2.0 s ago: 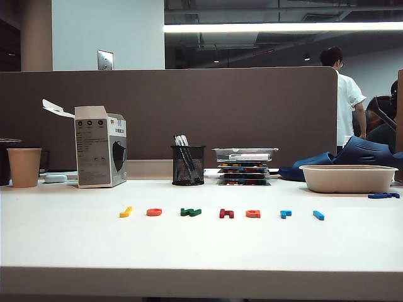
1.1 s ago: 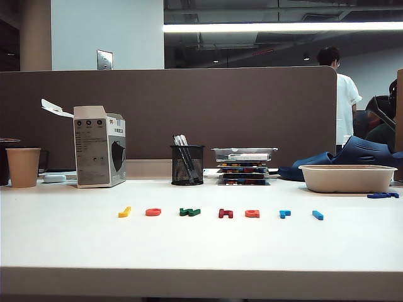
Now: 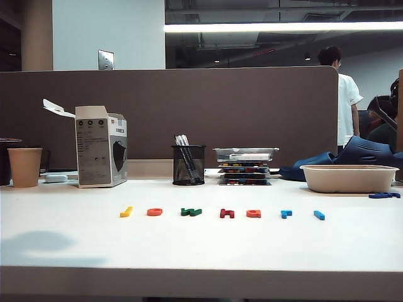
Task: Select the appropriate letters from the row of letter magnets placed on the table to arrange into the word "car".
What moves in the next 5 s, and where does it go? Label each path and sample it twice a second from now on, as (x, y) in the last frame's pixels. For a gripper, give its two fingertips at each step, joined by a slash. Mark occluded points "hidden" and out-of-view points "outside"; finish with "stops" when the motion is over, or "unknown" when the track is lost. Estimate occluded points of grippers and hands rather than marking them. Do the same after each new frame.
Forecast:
robot's right gripper: outside outside outside outside outside outside (299, 44)/(301, 46) (213, 128)/(214, 129) (170, 163)/(172, 164) (157, 192)/(159, 193) (156, 197)/(158, 198)

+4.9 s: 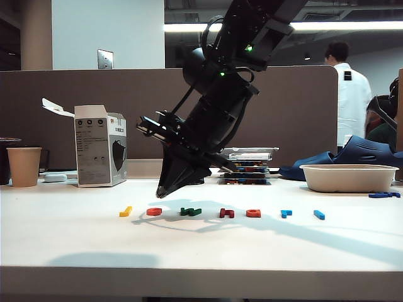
red letter c magnet: (154, 212) (153, 212) (150, 213) (149, 215) (137, 221) (136, 227) (136, 231) (138, 232) (148, 232) stops
robot's right gripper: (156, 196)/(158, 197) (154, 196)/(156, 197) (152, 211)/(154, 211) (147, 214)/(149, 215) (137, 223)/(139, 223) (138, 230)/(141, 231) (138, 233)/(141, 234) (141, 233)/(143, 234) (148, 230)/(150, 231) (146, 216)/(149, 216) (206, 187)/(208, 187)

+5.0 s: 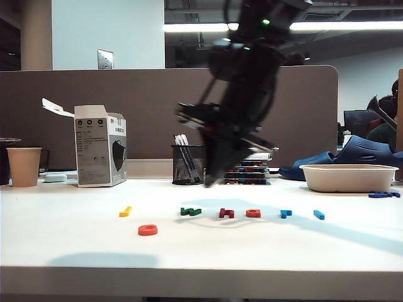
red letter a magnet: (253, 214) (253, 214) (253, 214) (253, 214) (253, 214) (250, 216) (237, 222) (222, 227) (193, 231) (186, 230) (183, 230)
robot's right gripper: (202, 187)/(205, 187) (248, 194)/(250, 195) (253, 208)/(256, 209) (252, 208)/(254, 208) (251, 208)/(254, 208) (251, 215)/(253, 215) (247, 220)/(250, 220) (217, 227)/(220, 228) (188, 229)/(191, 229) (181, 227)/(184, 228) (179, 226)/(182, 227)

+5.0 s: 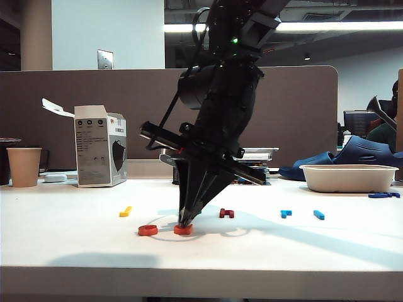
robot's right gripper: (180, 226)/(182, 227) (178, 229)/(181, 230) (178, 228)/(181, 229) (175, 227)/(178, 228) (175, 216)/(177, 217) (215, 162)/(217, 163) (272, 152)/(290, 154) (277, 189)/(295, 190) (276, 213)/(294, 214) (273, 215)/(290, 216) (273, 216)/(289, 217)

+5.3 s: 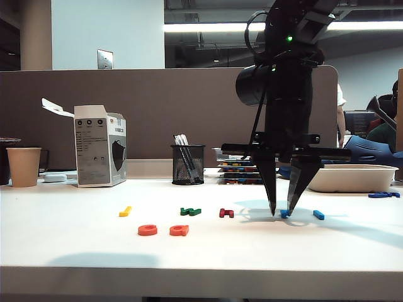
blue letter r magnet: (286, 214) (285, 214) (283, 214) (269, 208) (248, 206) (224, 208) (217, 218) (214, 228) (212, 231) stops
robot's right gripper: (273, 216)/(289, 217) (274, 220)/(290, 222) (280, 221)/(285, 221) (274, 221)/(278, 221) (247, 210)/(251, 210) (215, 212)/(220, 212) (209, 215)/(214, 216) (213, 237)/(218, 238) (205, 234)/(210, 235) (202, 234)/(215, 236) (198, 234)/(219, 237)

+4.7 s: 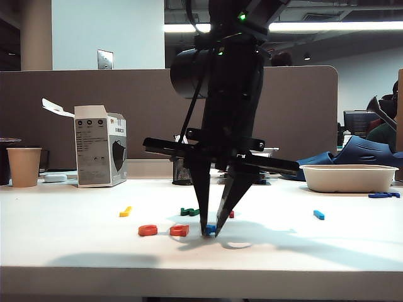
robot's right gripper: (203, 235)/(215, 237) (199, 234)/(219, 237) (200, 234)/(220, 237) (198, 215)/(217, 219) (234, 134)/(236, 134) (312, 29)/(314, 30) outside stops

